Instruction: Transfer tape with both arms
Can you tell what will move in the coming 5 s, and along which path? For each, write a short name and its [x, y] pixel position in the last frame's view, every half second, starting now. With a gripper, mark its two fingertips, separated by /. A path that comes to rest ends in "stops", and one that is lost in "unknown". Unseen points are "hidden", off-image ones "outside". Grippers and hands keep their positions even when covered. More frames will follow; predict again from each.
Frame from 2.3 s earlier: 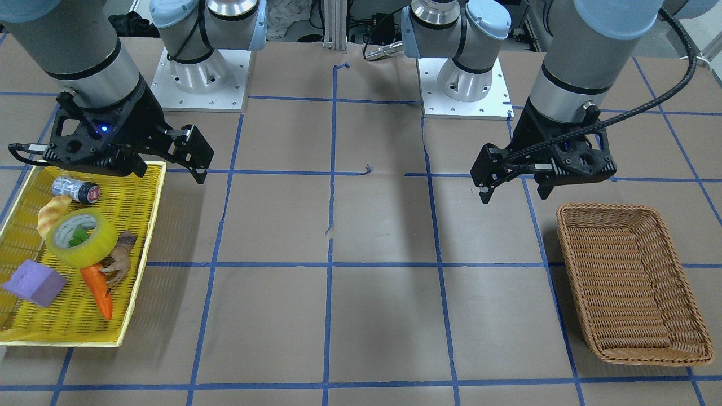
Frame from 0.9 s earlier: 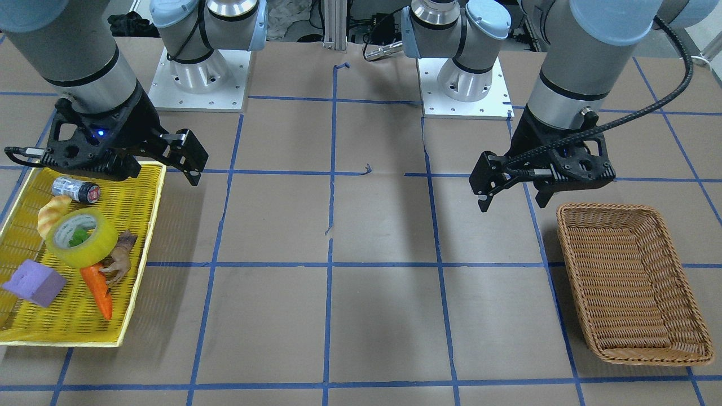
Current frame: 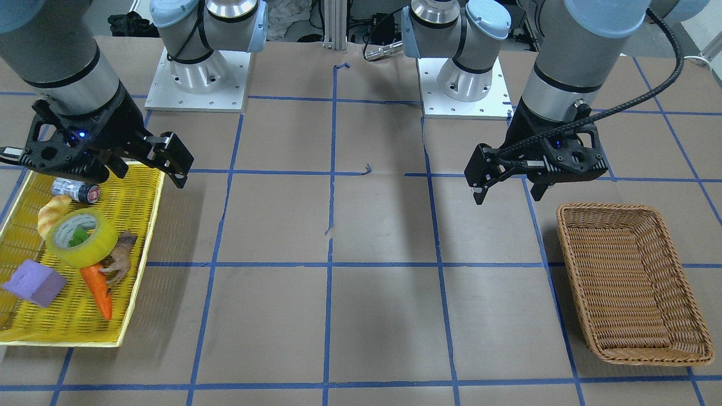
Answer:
yellow tape roll: [82, 237] [82, 237] [82, 237] [79, 237] [74, 237] [85, 237] [123, 237] [176, 234] [255, 227] [334, 219] [363, 215]
robot's left gripper: [531, 197]/[479, 201] [523, 180]/[472, 182] [513, 164]/[460, 165] [512, 164]/[460, 165] [512, 167]/[460, 168] [510, 164]/[458, 164] [503, 148]/[453, 148] [505, 144]/[454, 144] [505, 147]/[455, 147] stops
robot's right gripper: [182, 183]/[128, 174] [138, 205]/[85, 197] [91, 232]/[49, 219] [103, 245]/[69, 228] [107, 252]/[78, 236] [91, 249]/[83, 245] [108, 251]/[99, 246] [222, 245]/[213, 240] [320, 236]/[313, 230] [367, 223]/[360, 218] [387, 214]/[375, 206]

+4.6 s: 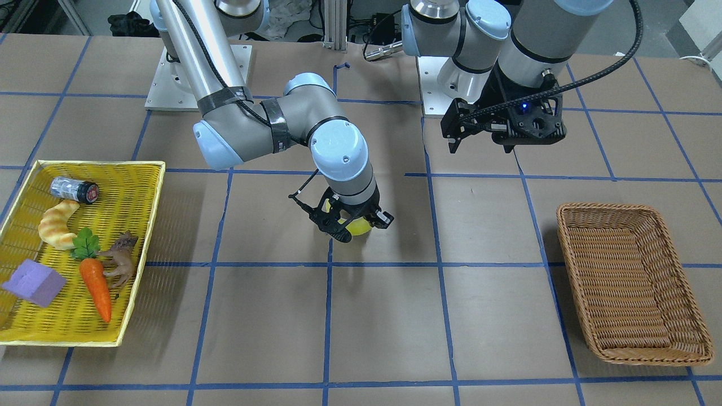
yellow tape roll: [352, 218] [366, 215] [369, 212] [370, 209] [370, 209] [370, 209] [370, 209] [385, 211] [428, 216] [470, 222] [519, 231]
robot's left gripper: [503, 150]/[454, 150] [502, 151]/[452, 152] [498, 152]/[449, 152] [468, 158]/[422, 156] [436, 180]/[395, 177] [422, 202]/[383, 198] [410, 209]/[374, 207] [394, 210]/[379, 209] [403, 215]/[394, 215] [470, 225]/[460, 225] [562, 229]/[552, 228]
robot's right gripper: [373, 221]/[365, 216] [388, 213]/[376, 205] [365, 232]/[333, 212] [270, 241]/[229, 227] [197, 240]/[152, 228] [183, 227]/[136, 216] [183, 219]/[135, 209] [178, 208]/[127, 198] stops

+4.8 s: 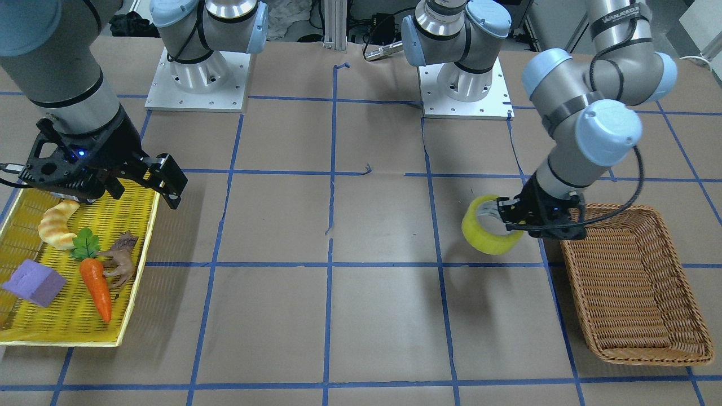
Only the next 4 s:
yellow tape roll: [492, 224] [548, 239] [604, 254] [619, 268] [617, 279] stops
robot's left gripper: [515, 228]/[505, 227] [606, 230]/[596, 229] [646, 254]/[635, 253] [645, 271]/[633, 270] [682, 269]/[632, 264] [649, 248]/[598, 247] [553, 198]/[506, 201] [501, 163]/[451, 161] [502, 158]/[451, 156]
robot's right gripper: [175, 204]/[123, 195] [174, 204]/[122, 196] [174, 204]/[122, 196] [174, 204]/[122, 196] [173, 203]/[121, 194] [175, 185]/[120, 181] [182, 162]/[126, 161] [184, 170]/[129, 169] [181, 171]/[126, 169]

